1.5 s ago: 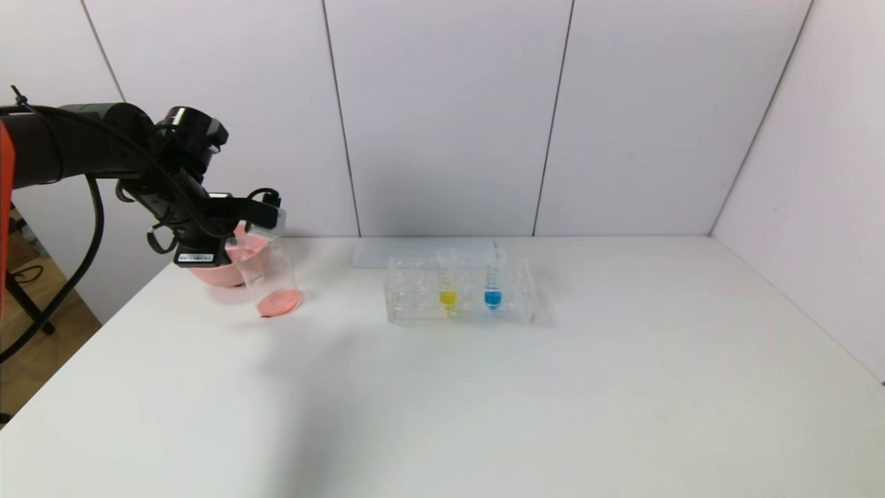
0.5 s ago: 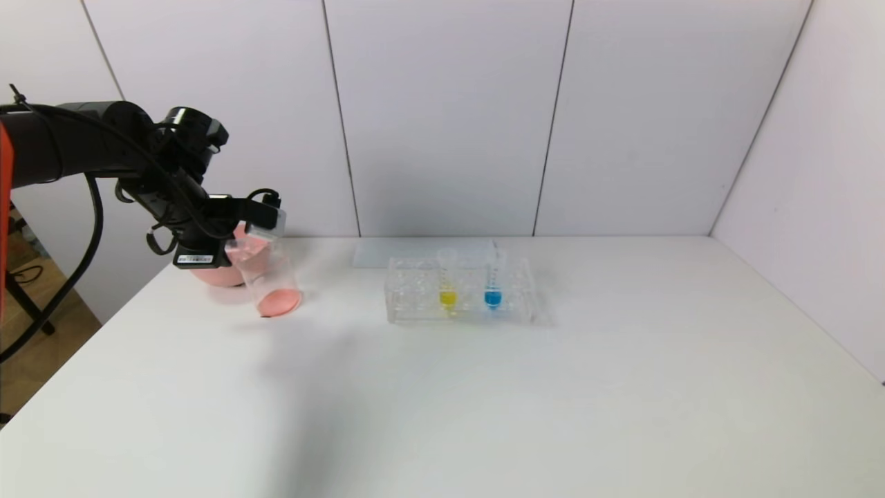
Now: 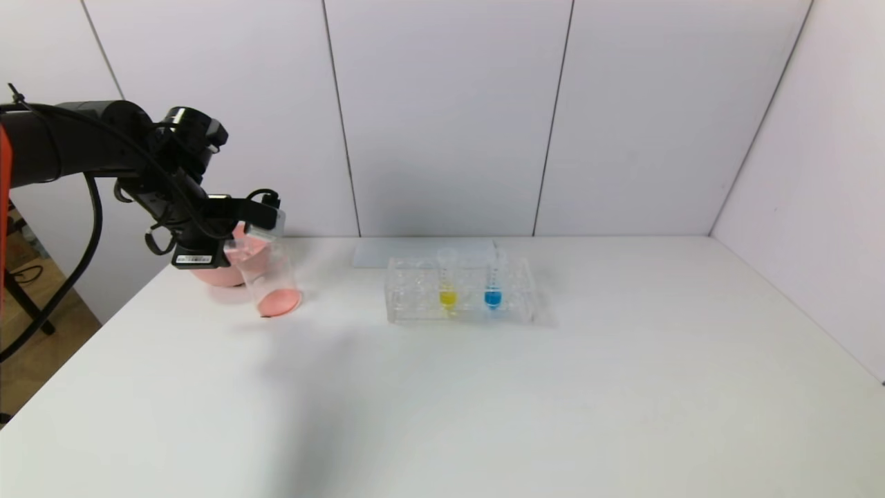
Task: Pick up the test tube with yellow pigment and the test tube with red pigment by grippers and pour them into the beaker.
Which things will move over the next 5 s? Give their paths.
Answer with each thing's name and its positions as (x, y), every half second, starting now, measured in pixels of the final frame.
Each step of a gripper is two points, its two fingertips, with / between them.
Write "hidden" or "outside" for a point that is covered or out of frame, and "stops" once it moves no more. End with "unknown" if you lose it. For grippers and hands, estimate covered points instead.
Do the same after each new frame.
clear test tube with red pigment residue: (219, 243) (216, 243) (213, 242) (214, 241) (214, 241) (214, 242) (211, 235) (205, 211) (198, 182) (201, 168) (219, 165)
robot's left gripper: (230, 247)/(227, 260) (228, 247)/(225, 260) (218, 245)/(215, 258) (217, 244)/(213, 257) (217, 244)/(213, 257) (217, 244)/(213, 257) (216, 238)/(213, 252) (219, 208)/(220, 222) (214, 163)/(224, 174) (207, 156)/(220, 162) (222, 150)/(235, 152)

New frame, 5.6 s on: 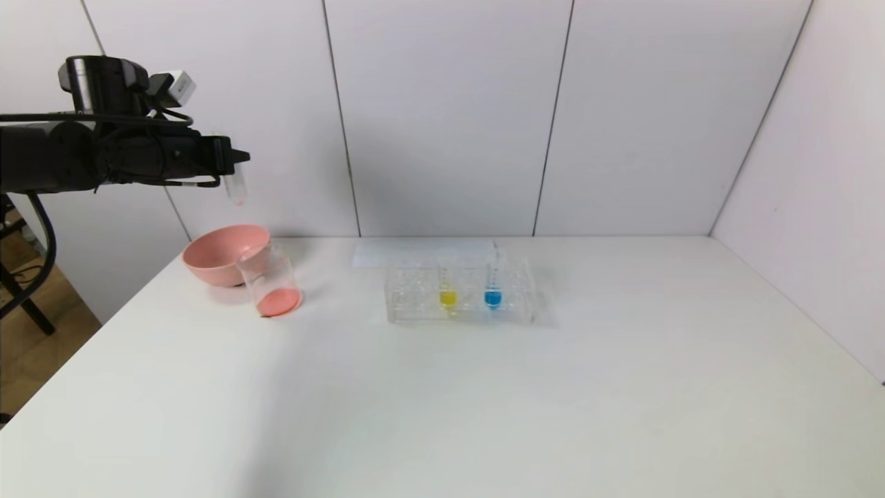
clear test tube with red pigment residue: (232, 169) (240, 183) (234, 194) (225, 201) (223, 210) (223, 216) (222, 216) (221, 218) (224, 223) (239, 248) (241, 250)
robot's left gripper: (231, 156)/(243, 155) (242, 171)/(253, 171) (235, 184)/(246, 183) (225, 188)/(236, 187) (224, 198)/(235, 198) (224, 204)/(234, 204) (223, 206)/(233, 206) (222, 207)/(233, 206) (220, 207)/(233, 207) (207, 207)/(246, 206) (203, 205)/(248, 203)

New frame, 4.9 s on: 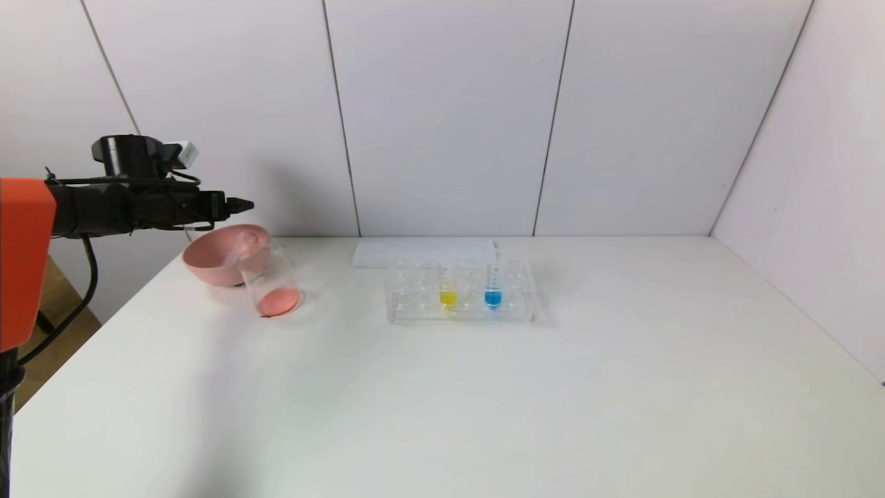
robot's left gripper: (203, 205)/(248, 204) (196, 191)/(243, 190) (179, 155)/(232, 155) (189, 133)/(247, 136) (172, 134)/(237, 140) (165, 182)/(232, 194) (182, 246)/(245, 271) (230, 270)/(287, 297) (305, 248)/(359, 272) (364, 262)/(416, 284) (400, 272)/(456, 288)

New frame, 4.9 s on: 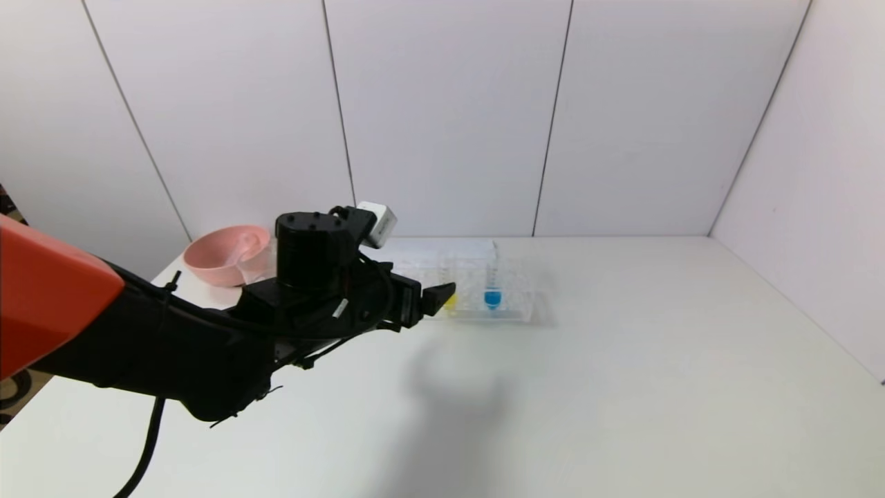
robot's left gripper: (392, 267)/(447, 285) (408, 272)/(466, 285) (413, 270)/(470, 280) (415, 268)/(472, 274) (416, 268)/(473, 274) (416, 263)/(471, 269) (415, 260)/(470, 265) (417, 259)/(472, 264) (422, 262)/(464, 266) (437, 264)/(450, 265) (436, 263)/(449, 264)

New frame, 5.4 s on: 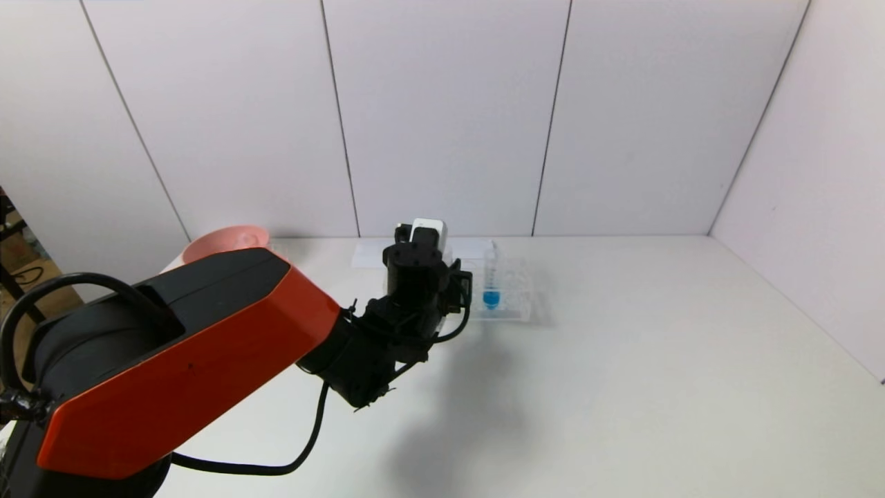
test tube with yellow pigment: (445, 278) (439, 256) (433, 233) (407, 204) (369, 170) (336, 165) (314, 172) (295, 179) (269, 185) (224, 189) (196, 195)
robot's left gripper: (435, 258)/(449, 260) (432, 239)/(446, 240) (427, 211)/(443, 213) (411, 173)/(429, 175) (375, 150)/(394, 152) (333, 147)/(352, 149) (306, 157)/(325, 158) (288, 164)/(306, 164) (261, 172)/(277, 172) (215, 177)/(232, 176) (185, 182)/(201, 180)

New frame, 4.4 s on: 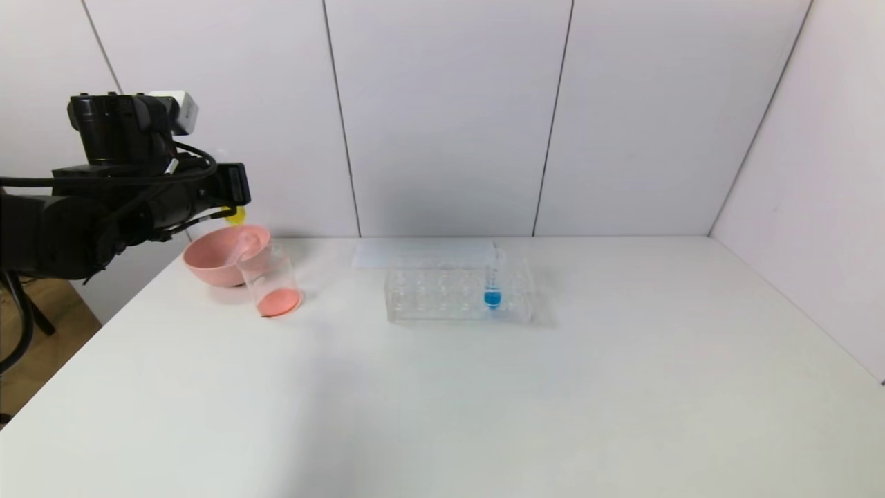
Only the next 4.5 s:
test tube with yellow pigment: (230, 188) (202, 194) (174, 200) (173, 208) (175, 215) (184, 218) (195, 221) (199, 226) (199, 228) (195, 232)
robot's left gripper: (220, 175)/(236, 174) (191, 180)/(207, 179) (165, 187)/(181, 186) (166, 197)/(182, 196) (167, 200)/(183, 200) (185, 202)/(199, 202) (195, 209)/(208, 209) (204, 214)/(216, 217) (207, 214)/(217, 219) (206, 218)/(215, 226)

